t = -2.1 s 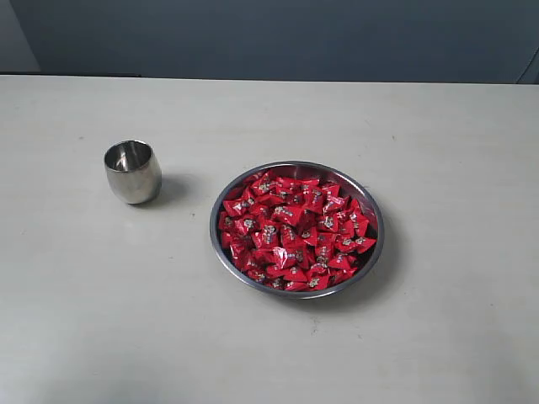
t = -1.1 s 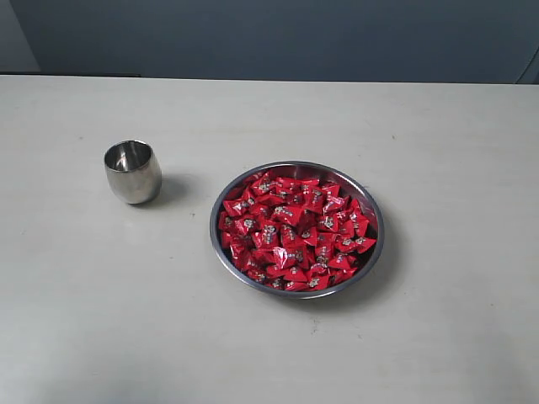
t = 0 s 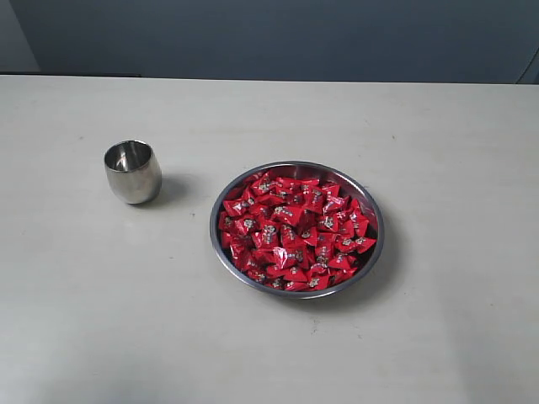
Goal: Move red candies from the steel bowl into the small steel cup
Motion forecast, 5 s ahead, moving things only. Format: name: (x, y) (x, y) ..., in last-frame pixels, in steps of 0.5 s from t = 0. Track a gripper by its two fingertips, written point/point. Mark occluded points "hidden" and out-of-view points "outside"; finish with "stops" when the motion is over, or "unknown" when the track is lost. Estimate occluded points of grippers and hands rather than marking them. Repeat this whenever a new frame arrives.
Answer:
robot's right gripper: outside outside outside outside outside (467, 39)/(467, 39) (365, 101)/(365, 101) (315, 153)/(315, 153) (305, 165)/(325, 151) (279, 192)/(297, 177) (274, 191)/(292, 176)

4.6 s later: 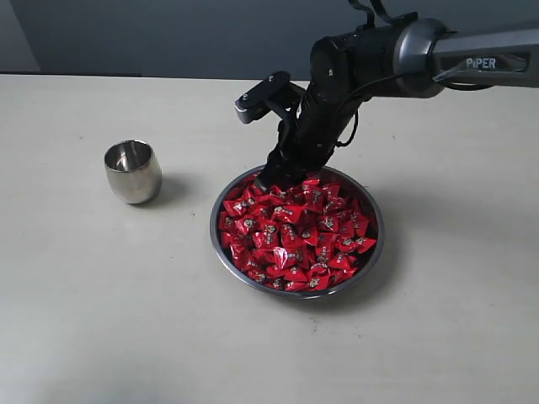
red wrapped candy: (259, 211) (259, 211) (259, 211) (259, 211) hidden hidden hidden (259, 200) hidden hidden hidden
robot's right gripper: (278, 189)/(296, 173) (265, 189)/(283, 173) (255, 211)/(270, 190) (255, 201)/(269, 179) (262, 212)/(274, 191) (264, 220)/(276, 199) (267, 215)/(273, 204) (262, 182)/(269, 171) (261, 173)/(268, 161) (236, 176)/(246, 166) (201, 127)/(212, 118)

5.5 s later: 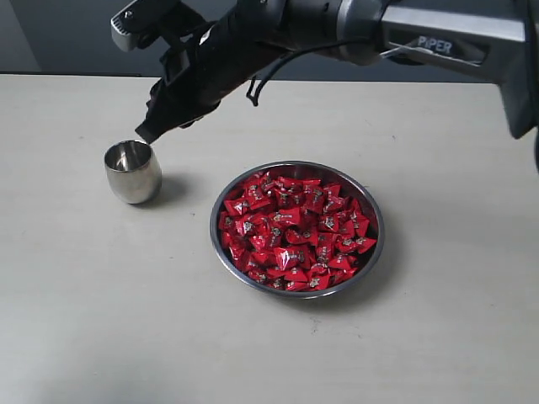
robot's right gripper: (149, 124)/(159, 115) (125, 143)/(134, 134) (113, 161)/(121, 152) (105, 149)/(114, 141) (109, 149)/(117, 140) (106, 150)/(121, 135) (107, 150)/(122, 135) (157, 122)/(157, 122) (210, 146)/(210, 146) (277, 157)/(277, 157) (298, 162)/(298, 162)

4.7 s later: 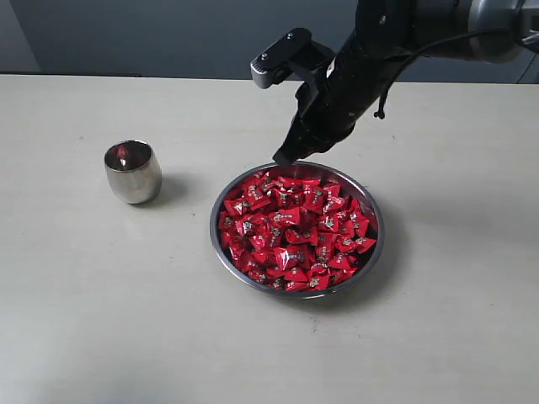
red wrapped candy: (282, 197) (282, 197) (282, 198) (282, 199) hidden hidden hidden hidden hidden (261, 201) (263, 196)
robot's right gripper: (295, 155)/(295, 155) (301, 184)/(301, 184) (295, 184)/(295, 184) (292, 204)/(306, 192) (278, 213)/(298, 203) (276, 215)/(299, 204) (278, 216)/(302, 206) (277, 224)/(301, 214) (263, 220)/(287, 212) (272, 217)/(277, 215) (272, 206)/(273, 206)

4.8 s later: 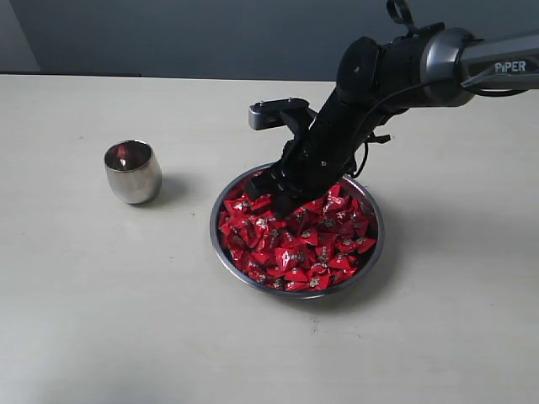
red wrapped candy: (262, 202) (264, 187) (265, 173) (267, 158) (229, 125) (176, 118) (147, 136) (133, 148) (128, 154) (128, 161) (127, 162)
robot's right gripper: (274, 215)/(274, 215) (270, 184)/(270, 184) (270, 168)/(270, 168) (268, 154)/(268, 154) (228, 107)/(228, 107) (172, 110)/(172, 110) (142, 125)/(142, 125) (125, 137)/(126, 137) (116, 148)/(134, 139) (126, 135)/(127, 135) (161, 114)/(161, 114)

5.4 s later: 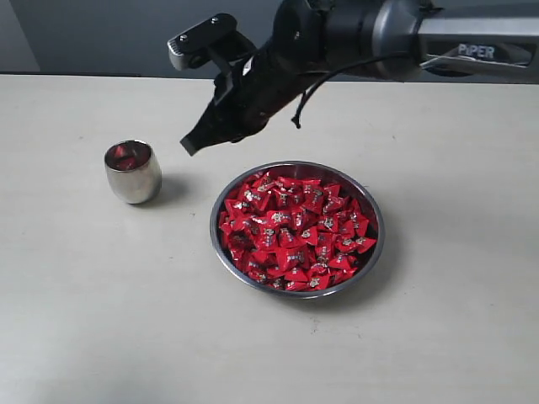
robot's right gripper: (209, 137)/(209, 137) (268, 195)/(268, 195) (240, 256)/(240, 256) (247, 265)/(247, 265) (250, 271)/(250, 271) (251, 267)/(251, 267) (247, 280)/(259, 262) (244, 279)/(259, 256) (243, 276)/(257, 255) (247, 273)/(256, 259) (253, 285)/(261, 271)

